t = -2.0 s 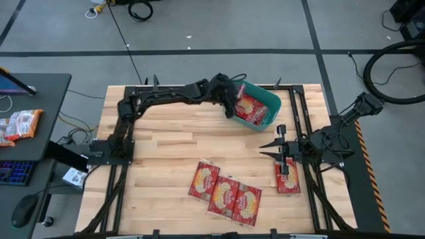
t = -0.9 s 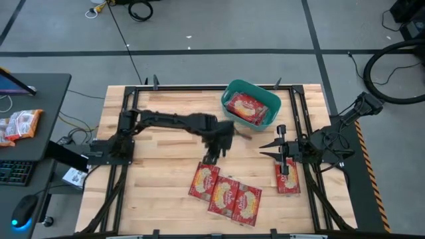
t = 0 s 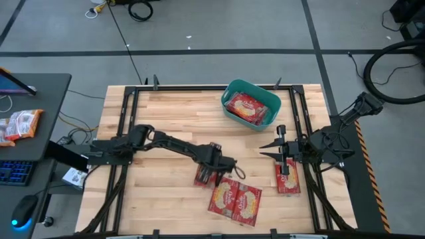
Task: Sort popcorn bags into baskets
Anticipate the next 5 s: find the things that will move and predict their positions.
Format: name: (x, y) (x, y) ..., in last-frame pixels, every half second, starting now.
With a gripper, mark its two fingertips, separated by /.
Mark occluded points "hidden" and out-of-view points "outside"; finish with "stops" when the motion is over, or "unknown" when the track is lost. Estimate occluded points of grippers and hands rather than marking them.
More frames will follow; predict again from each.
red popcorn bag: (209, 168) (215, 151) (216, 150) (216, 149) (216, 149) (216, 149) (218, 149) (223, 145) stops
robot's left gripper: (211, 161)/(208, 168) (217, 141)/(215, 148) (211, 156)/(209, 163) (206, 163)/(206, 169) (204, 159)/(204, 166) (204, 164)/(204, 164) (210, 154)/(210, 155) (215, 144)/(215, 144) stops
robot's right gripper: (260, 153)/(259, 148) (259, 153)/(259, 148) (260, 153)/(259, 148) (260, 153)/(259, 148) (260, 153)/(259, 149) (260, 153)/(259, 149) (260, 153)/(259, 149) (251, 155)/(251, 151) (241, 153)/(242, 143) (231, 155)/(232, 145) (227, 147)/(227, 142)

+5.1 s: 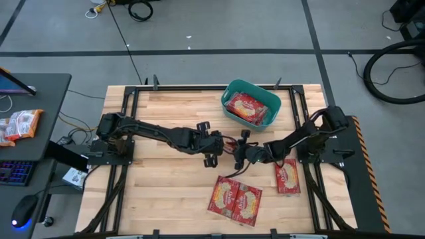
red popcorn bag: (226, 144) (228, 142) (237, 131) (238, 108) (241, 103) stops
robot's left gripper: (216, 142)/(217, 143) (214, 140)/(215, 145) (207, 144)/(208, 149) (205, 141)/(206, 146) (204, 147)/(204, 153) (199, 142)/(199, 148) stops
robot's right gripper: (227, 146)/(228, 143) (231, 146)/(231, 144) (238, 132)/(239, 131) (243, 110)/(244, 109) (248, 105)/(249, 104) (242, 111)/(245, 108) (236, 111)/(240, 107) (237, 112)/(241, 108) (241, 148)/(241, 141) (266, 172)/(267, 165) (285, 178)/(288, 172)

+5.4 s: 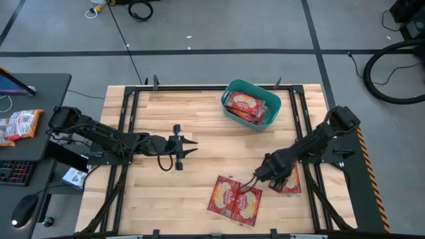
red popcorn bag: (288, 176) (257, 159) (244, 149) (242, 147) (243, 145) (243, 143) (241, 135) (240, 119) (244, 102) (247, 99) (248, 99)
robot's right gripper: (284, 181)/(287, 175) (255, 173)/(257, 167) (241, 169)/(243, 163) (233, 159)/(236, 152) (236, 155)/(240, 146) (242, 152)/(243, 149) (237, 149)/(237, 148) (240, 126)/(240, 125) (242, 110)/(242, 108) (240, 108)/(242, 102) (226, 139)/(226, 132)

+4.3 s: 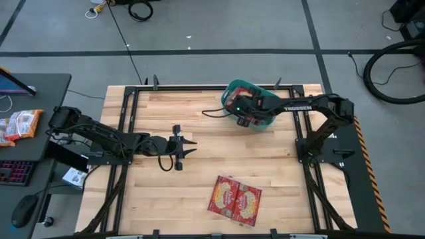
red popcorn bag: (224, 196) (224, 196) (224, 196) (225, 193) (227, 183) (233, 154) (234, 154) (234, 154) (234, 148) (234, 138) (233, 128)
robot's right gripper: (243, 107)/(244, 103) (230, 123)/(231, 117) (227, 169)/(225, 162) (229, 192)/(227, 186) (233, 177)/(232, 171) (241, 155)/(244, 149) (239, 159)/(239, 152) (240, 166)/(238, 155) (242, 163)/(240, 156) (240, 157)/(240, 157) (234, 138)/(234, 137)

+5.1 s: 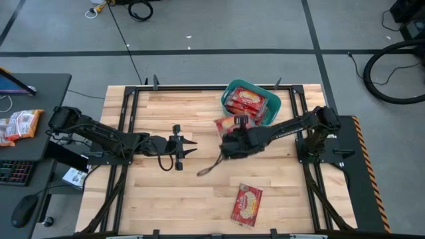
red popcorn bag: (233, 125) (241, 108) (246, 98) (249, 97) stops
red popcorn bag: (246, 205) (246, 205) (246, 205) (246, 205) (246, 205) (246, 205) (246, 205) (246, 206) (246, 195) (235, 162) (234, 158)
robot's right gripper: (236, 132)/(236, 131) (243, 111)/(243, 111) (246, 102)/(247, 100) (243, 111)/(245, 107) (235, 153)/(234, 149) (244, 194)/(243, 189) (246, 200)/(245, 195) (246, 200)/(245, 195) (244, 189)/(243, 184) (236, 155)/(238, 152) (239, 167)/(238, 162)

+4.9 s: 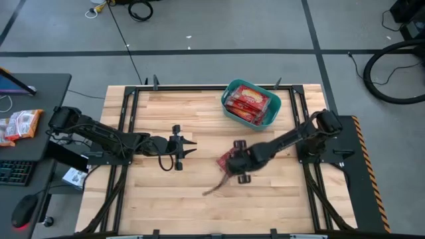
red popcorn bag: (234, 158) (234, 157) (234, 155) (234, 154) (233, 153) (232, 152) (232, 152) (233, 151) (235, 148) (238, 134) (241, 118)
robot's right gripper: (235, 163)/(234, 159) (242, 171)/(240, 162) (240, 168)/(238, 161) (238, 163)/(238, 162) (234, 158)/(234, 158) (232, 166)/(232, 160) (233, 165)/(232, 154) (233, 162)/(232, 154) (234, 157)/(234, 157) (231, 147)/(231, 147) (237, 130)/(237, 130)

